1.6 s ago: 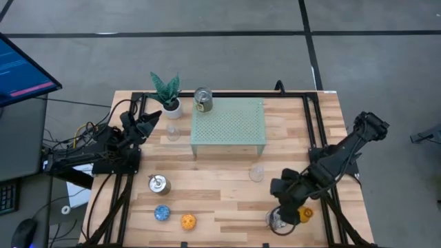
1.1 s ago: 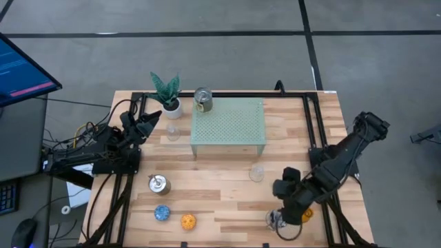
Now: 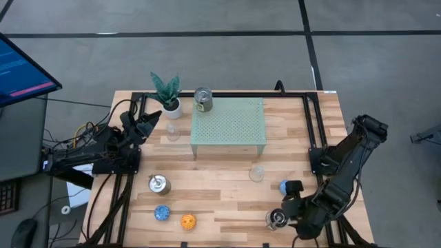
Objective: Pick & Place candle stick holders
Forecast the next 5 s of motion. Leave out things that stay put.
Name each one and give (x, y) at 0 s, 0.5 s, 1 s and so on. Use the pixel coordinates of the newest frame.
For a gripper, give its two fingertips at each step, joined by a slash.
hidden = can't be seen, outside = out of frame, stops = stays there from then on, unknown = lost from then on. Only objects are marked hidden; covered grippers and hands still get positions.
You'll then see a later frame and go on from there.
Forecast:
right gripper: (277, 223)/(274, 216) (277, 222)/(274, 215) (278, 222)/(274, 215) (277, 222)/(274, 215) (277, 221)/(274, 216) (277, 220)/(274, 216) (276, 220)/(274, 216) (276, 220)/(274, 216) (276, 219)/(274, 216) (276, 219)/(273, 215) (275, 212)/(272, 208)

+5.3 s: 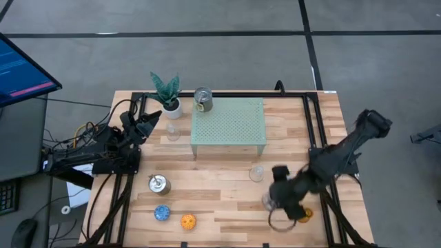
silver metal candle holder with handle: (272, 201) (251, 144) (236, 109) (233, 106) (232, 104) stops
right gripper: (274, 202)/(271, 198) (250, 143)/(249, 139) (234, 108)/(236, 104) (232, 105)/(234, 101) (231, 102)/(233, 98) (229, 102)/(232, 97) (226, 100)/(232, 92) (233, 97)/(242, 86) (274, 125)/(275, 114) (307, 130)/(305, 123) (315, 138)/(313, 133)

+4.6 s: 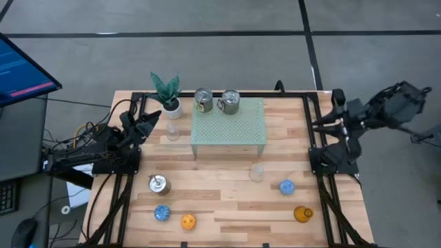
left gripper: (162, 112)/(161, 110) (159, 109)/(157, 107) (156, 106)/(154, 105) (153, 103)/(151, 102) (160, 117)/(159, 114) (167, 130)/(168, 125) (174, 143)/(176, 137) (177, 164)/(174, 155) (169, 172)/(171, 164) (161, 180)/(168, 174) (158, 183)/(166, 178)
right gripper: (313, 130)/(311, 124) (315, 140)/(314, 135) (317, 151)/(316, 146) (320, 161)/(318, 157) (307, 165)/(305, 162) (294, 169)/(293, 167) (282, 173)/(280, 172) (277, 178)/(276, 176) stops

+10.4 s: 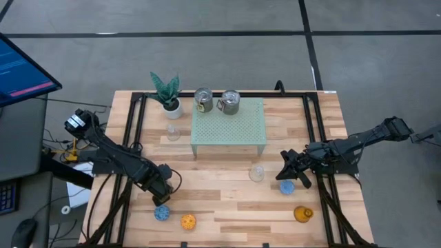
silver metal candle holder with handle: (162, 186) (163, 185) (166, 184) (174, 180) (188, 172) (200, 161) (203, 141) (205, 128) (206, 124) (206, 120) (206, 120)
left gripper: (158, 187)/(163, 183) (160, 186)/(164, 182) (163, 184)/(167, 181) (171, 181)/(175, 177) (185, 172)/(188, 168) (197, 161)/(200, 156) (201, 140)/(202, 136) (203, 127)/(204, 122) (203, 124)/(204, 118) (203, 121)/(205, 114) (188, 117)/(189, 111)
right gripper: (277, 180)/(276, 178) (277, 180)/(276, 178) (277, 180)/(276, 178) (277, 180)/(276, 178) (277, 180)/(276, 178) (277, 180)/(276, 178) (277, 180)/(276, 178) (277, 180)/(276, 178) (277, 180)/(276, 178) (277, 180)/(276, 178) (275, 167)/(274, 166)

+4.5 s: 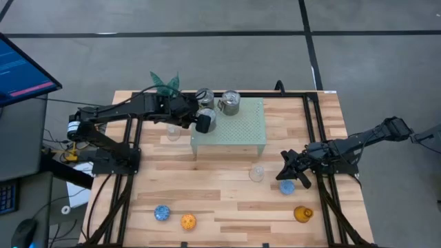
left gripper: (203, 121)/(205, 114) (188, 117)/(189, 111) (172, 114)/(173, 109) (164, 113)/(163, 110) (177, 130)/(177, 128) (165, 132)/(165, 130) (173, 131)/(172, 126) (181, 130)/(179, 122) (186, 127)/(183, 118) (188, 122)/(186, 114) (192, 120)/(189, 112)
right gripper: (277, 180)/(276, 178) (275, 167)/(274, 166) (274, 155)/(273, 154) (273, 141)/(273, 140) (273, 138)/(273, 136) (277, 122)/(277, 120) (247, 121)/(247, 116) (217, 120)/(218, 113) (205, 120)/(206, 112) stops

